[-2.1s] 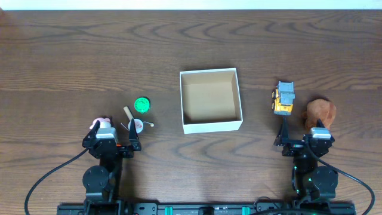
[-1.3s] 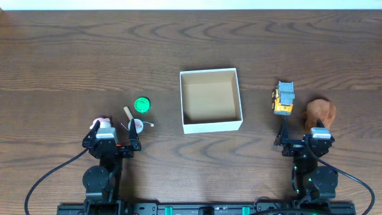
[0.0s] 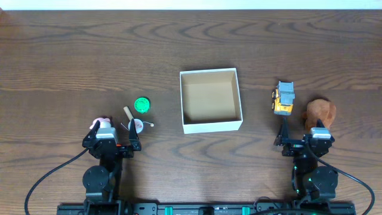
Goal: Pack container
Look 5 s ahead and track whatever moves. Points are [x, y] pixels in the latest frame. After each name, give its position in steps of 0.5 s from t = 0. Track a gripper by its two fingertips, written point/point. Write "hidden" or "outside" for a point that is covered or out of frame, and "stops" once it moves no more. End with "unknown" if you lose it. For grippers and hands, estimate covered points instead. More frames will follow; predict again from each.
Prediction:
robot's right gripper: [284, 118]/[316, 120] [284, 118]/[316, 120] [283, 118]/[315, 120] [278, 120]/[309, 121] [275, 118]/[306, 119] [269, 111]/[299, 113] [272, 99]/[301, 105] [269, 93]/[295, 98] [270, 93]/[293, 97] [273, 92]/[290, 95] [276, 90]/[288, 92]

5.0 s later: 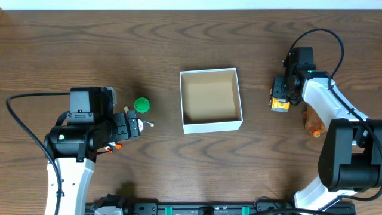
yellow and grey toy truck: [282, 96] [270, 81] [217, 91] stops
brown plush animal: [320, 116] [320, 116] [320, 116] [320, 116] [320, 116] [320, 116] [317, 116] [315, 116] [257, 99] [199, 81] [196, 88]
robot's right gripper: [276, 90]/[288, 92] [262, 77]/[275, 77] [211, 89]/[224, 88] [212, 86]/[229, 85] [232, 78]/[263, 79] [331, 96]/[357, 118] [313, 106]/[336, 122] [314, 110]/[320, 114] [244, 75]/[250, 73] [201, 84]/[207, 82] [195, 87]/[211, 83]

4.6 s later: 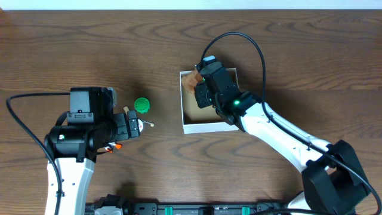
brown plush animal: [197, 85] [195, 89] [194, 93] [194, 95] stops
robot's left gripper: [105, 128]/[136, 123] [105, 128]/[136, 123] [105, 128]/[136, 123] [105, 128]/[136, 123] [109, 127]/[140, 122] [120, 98]/[148, 94] [127, 108]/[153, 104] [132, 109]/[158, 107] [138, 110]/[153, 108] [138, 111]/[152, 110] [138, 101]/[151, 101]
robot's right gripper: [199, 86]/[205, 85] [195, 87]/[210, 84] [187, 95]/[205, 89] [191, 92]/[215, 84] [286, 67]/[317, 78] [298, 91]/[326, 108] stops

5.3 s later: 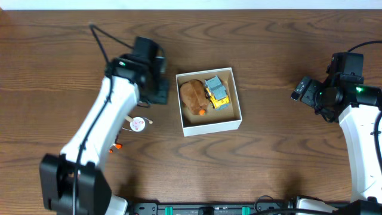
small rattle drum with wooden handle: [135, 122] [135, 122] [135, 122] [135, 122] [135, 122] [135, 122] [135, 122] [136, 122] [143, 120] [176, 109] [198, 117]
robot's left gripper: [155, 96]/[168, 98] [187, 102]/[210, 114] [134, 96]/[166, 95] [109, 113]/[131, 94] [120, 122]/[140, 104] [123, 122]/[141, 107] [128, 119]/[138, 111] [131, 117]/[135, 114] [133, 116]/[135, 115] [187, 99]/[189, 99] [196, 96]/[213, 108]

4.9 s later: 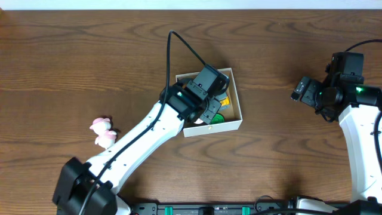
pink and white toy duck: [105, 134] [105, 134] [105, 134] [105, 134] [106, 134] [115, 114] [181, 90] [202, 102] [206, 116] stops
robot's left gripper: [201, 100]/[210, 106] [162, 96]/[191, 107] [72, 112]/[101, 93] [92, 137]/[116, 121] [105, 141]/[115, 135] [109, 127]/[114, 125] [181, 85]/[182, 86] [203, 108]/[206, 111] [172, 84]/[199, 102] [112, 74]/[145, 77] [100, 86]/[136, 84]
robot's right gripper: [297, 92]/[325, 107] [297, 92]/[325, 107] [297, 92]/[325, 107] [297, 92]/[325, 107] [297, 92]/[325, 107] [297, 92]/[325, 107] [297, 92]/[325, 106] [297, 92]/[325, 106] [296, 91]/[325, 105] [260, 66]/[291, 69] [272, 69]/[306, 72]

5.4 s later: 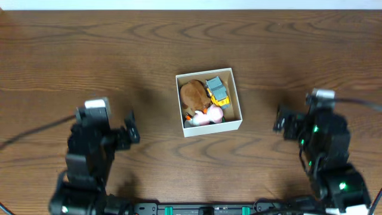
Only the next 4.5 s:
robot's left gripper: [98, 114]/[132, 112] [110, 123]/[143, 123] [111, 123]/[143, 123] [111, 123]/[143, 123] [111, 123]/[143, 123] [111, 123]/[143, 123] [111, 123]/[143, 123] [105, 131]/[137, 131] [93, 120]/[126, 117] [97, 122]/[129, 120]
robot's right gripper: [280, 107]/[313, 111] [287, 120]/[319, 130] [288, 121]/[320, 131] [292, 121]/[324, 130] [291, 113]/[325, 116] [279, 119]/[311, 120] stops

